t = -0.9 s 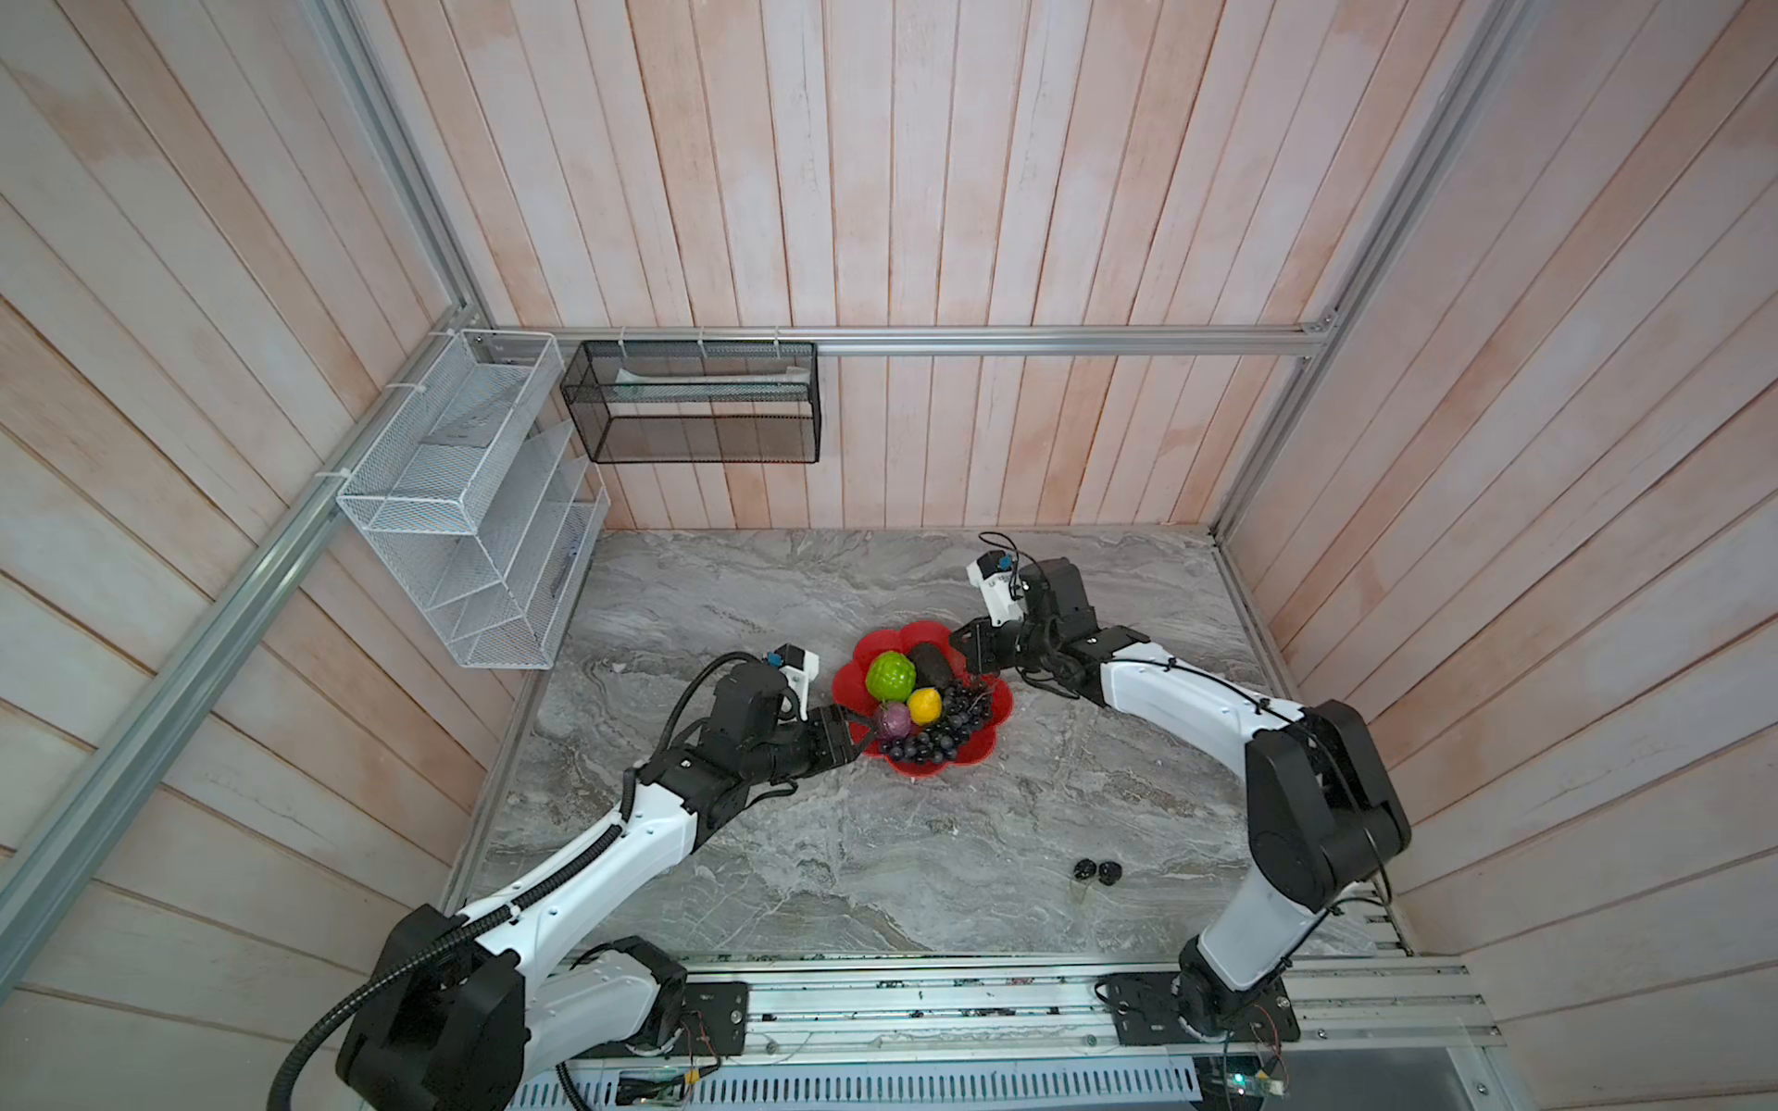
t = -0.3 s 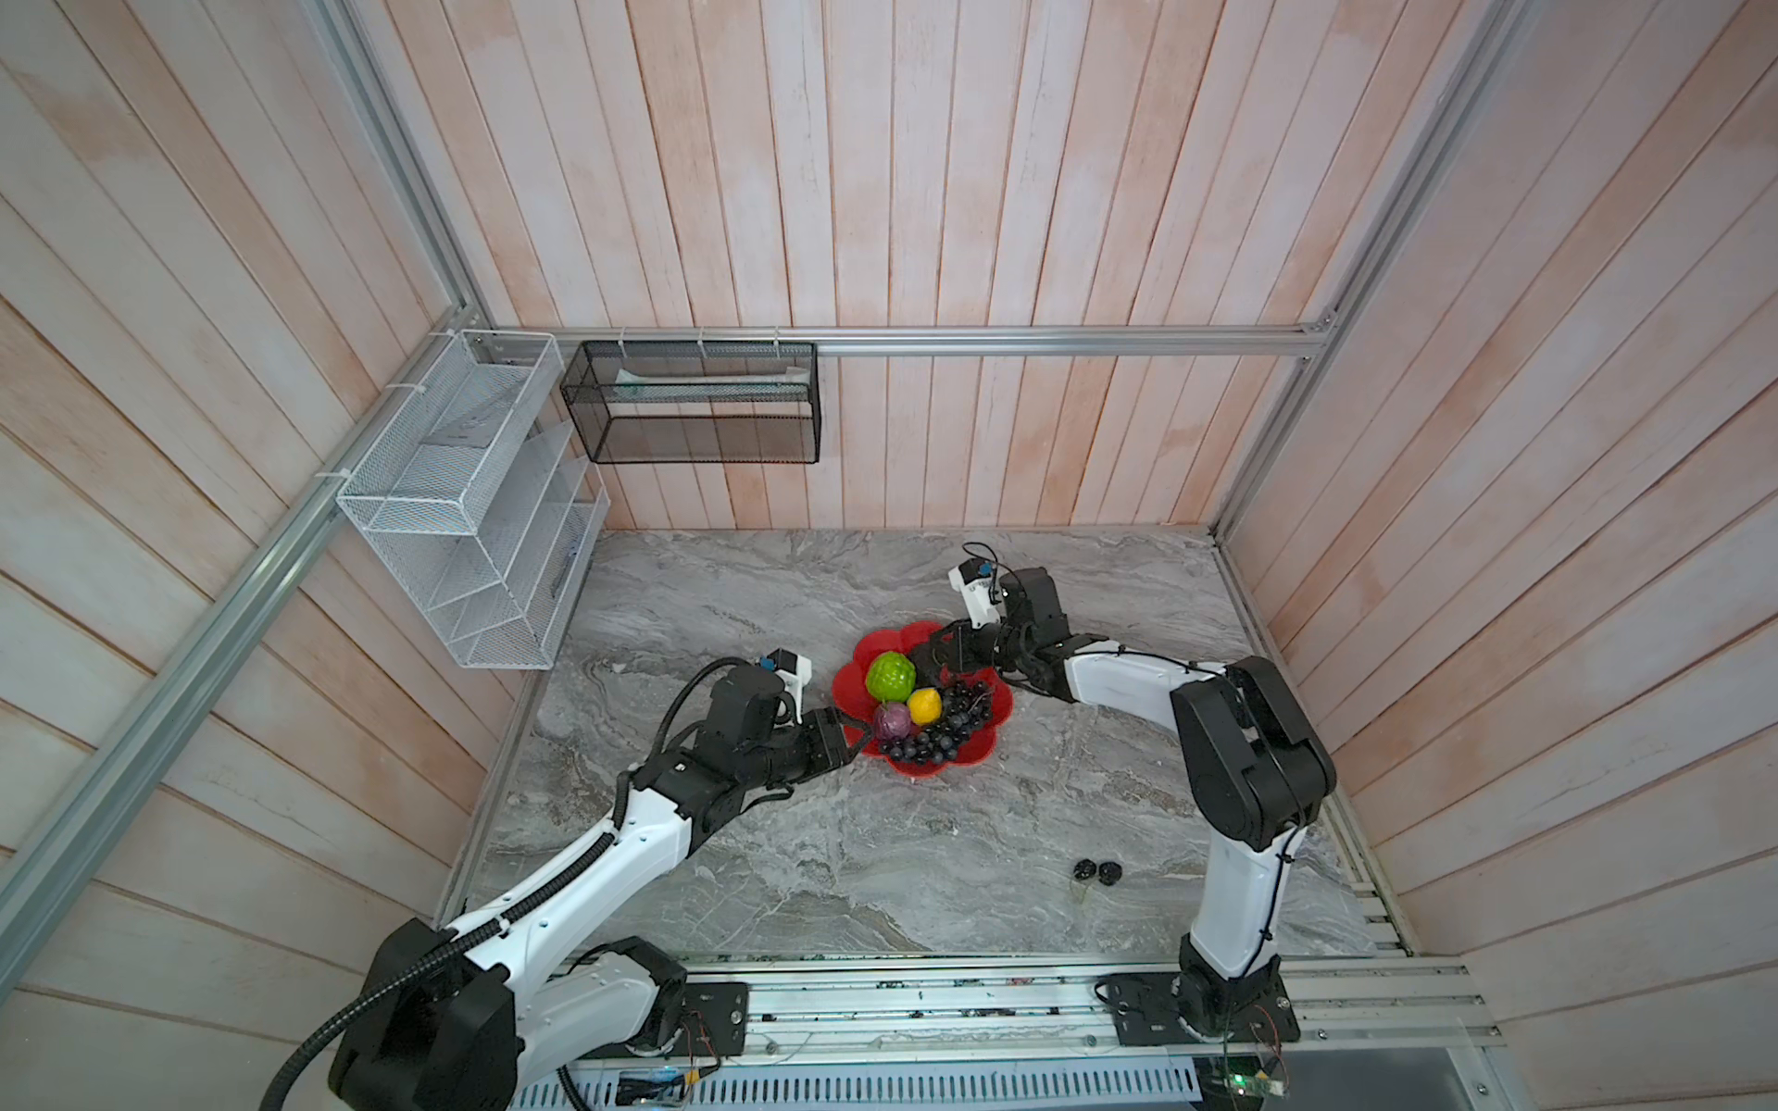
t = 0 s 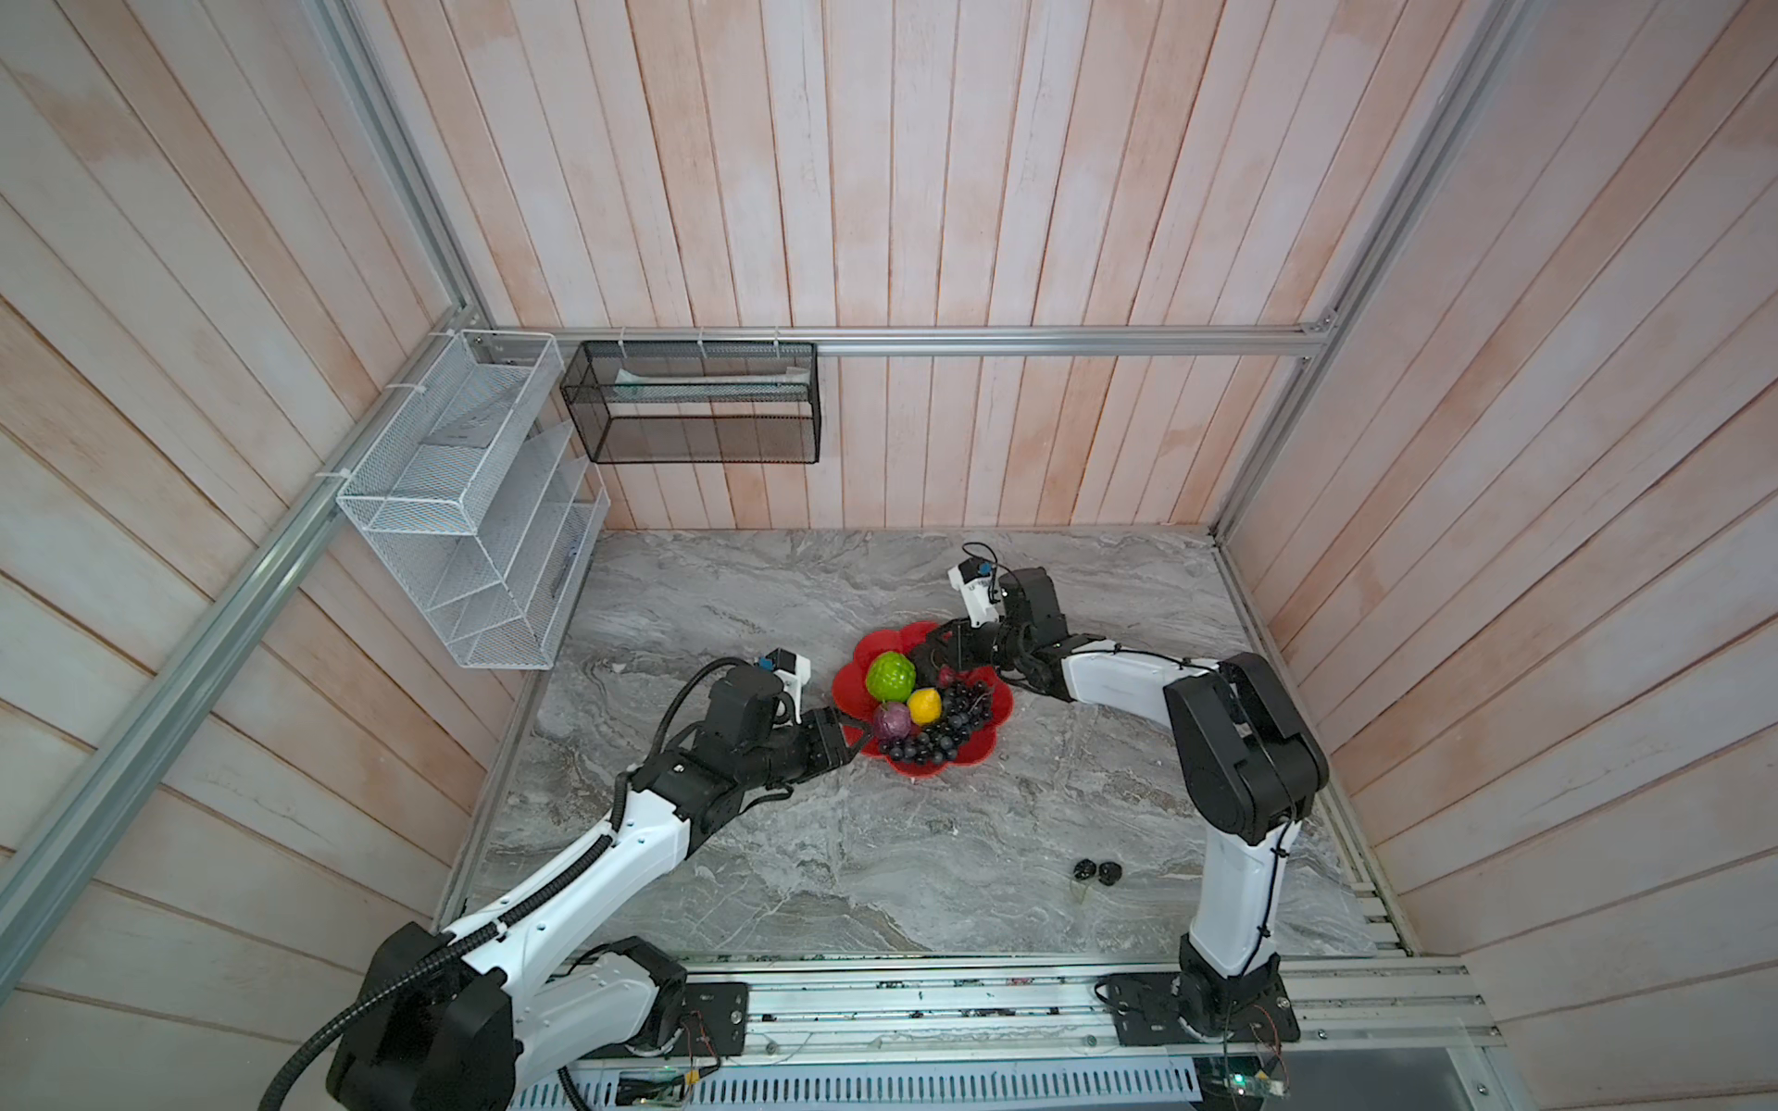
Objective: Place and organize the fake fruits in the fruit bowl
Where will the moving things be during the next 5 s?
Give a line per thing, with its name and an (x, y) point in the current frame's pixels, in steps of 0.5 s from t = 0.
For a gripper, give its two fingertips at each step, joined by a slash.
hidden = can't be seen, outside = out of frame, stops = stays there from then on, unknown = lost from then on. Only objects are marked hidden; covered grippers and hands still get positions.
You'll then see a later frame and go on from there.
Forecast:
pair of dark cherries: (1097, 869) (1097, 869) (1097, 869) (1097, 869) (1097, 869) (1097, 869) (1091, 866) (1067, 808) (1036, 714) (970, 653) (970, 658)
robot's right gripper: (925, 637)/(930, 636) (940, 614)/(953, 611) (1004, 723)/(1028, 722) (1042, 828)/(1074, 839) (1070, 882)/(1098, 898) (1073, 881)/(1092, 893) (1072, 885)/(1080, 890) (1074, 865)/(1076, 866) (1021, 727)/(1023, 728) (951, 675)/(952, 676) (949, 671)/(952, 672)

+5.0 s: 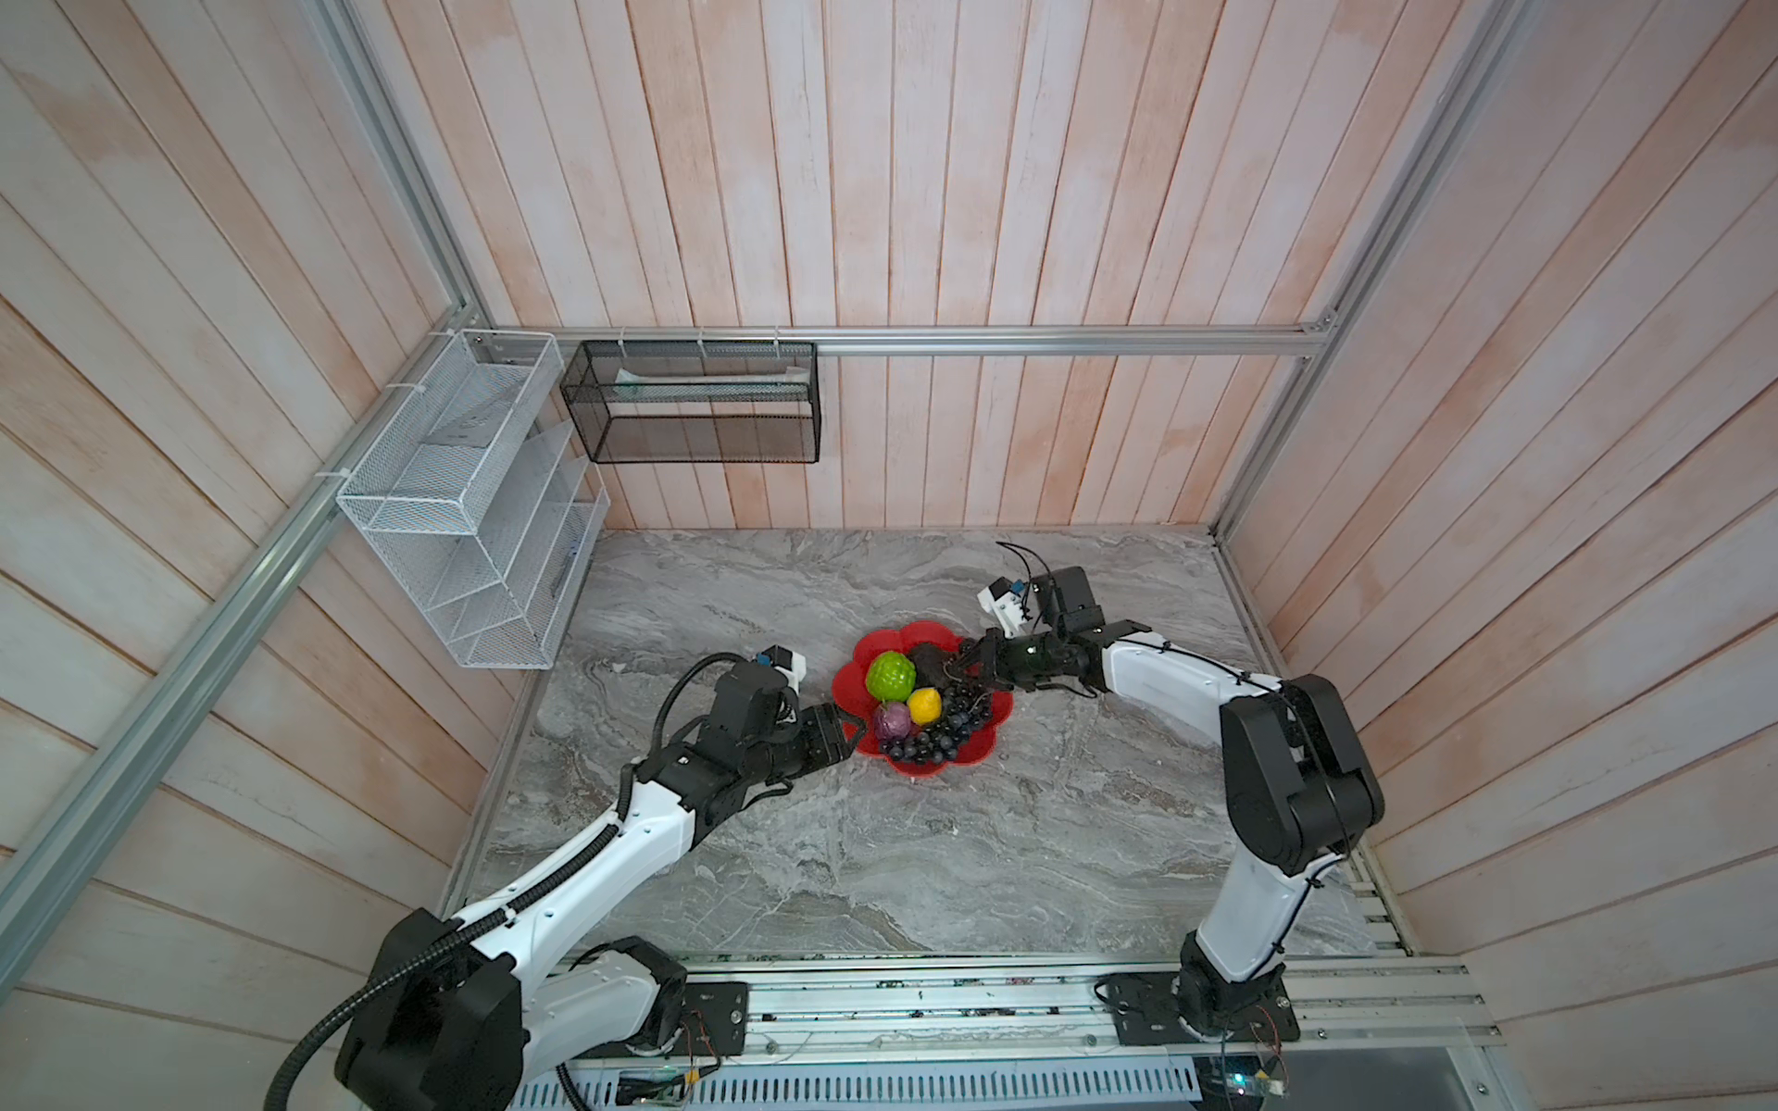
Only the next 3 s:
robot's left gripper: (834, 738)/(865, 726) (836, 735)/(865, 723) (803, 708)/(857, 693) (678, 669)/(751, 664) (637, 711)/(708, 701) (639, 679)/(707, 670) (641, 675)/(709, 666)
robot's right gripper: (949, 671)/(952, 672) (946, 679)/(958, 683) (973, 608)/(996, 607) (1088, 601)/(1162, 588) (1143, 672)/(1213, 679) (1132, 674)/(1198, 678) (1132, 670)/(1198, 674)

